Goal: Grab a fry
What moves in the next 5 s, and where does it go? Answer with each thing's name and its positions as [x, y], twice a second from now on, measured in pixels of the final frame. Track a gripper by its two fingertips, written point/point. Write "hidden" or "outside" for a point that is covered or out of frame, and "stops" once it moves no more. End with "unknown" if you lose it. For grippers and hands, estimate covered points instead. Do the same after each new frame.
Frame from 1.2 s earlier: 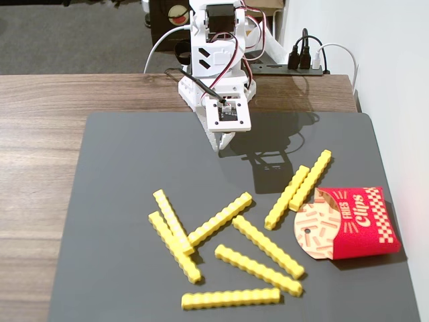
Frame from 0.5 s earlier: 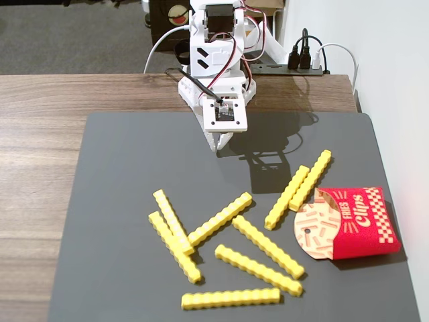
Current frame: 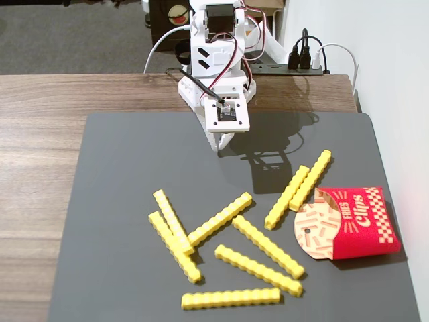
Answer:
yellow crinkle fry: [174, 222] [174, 222] [174, 222] [174, 222] [174, 222] [174, 222] [174, 222] [163, 228] [169, 203] [187, 155] [204, 131]
yellow crinkle fry: [175, 247] [175, 247] [175, 247] [175, 247] [175, 247] [175, 247] [175, 247] [166, 251] stops
gripper: [217, 148]/[217, 148] [211, 138]/[212, 138] [188, 131]/[188, 131] [173, 139]/[173, 139] [157, 163]/[159, 163] [147, 194]/[170, 193] [148, 204]/[166, 203] [151, 206]/[156, 206] [158, 184]/[163, 183] [177, 136]/[182, 136] [205, 110]/[210, 110]

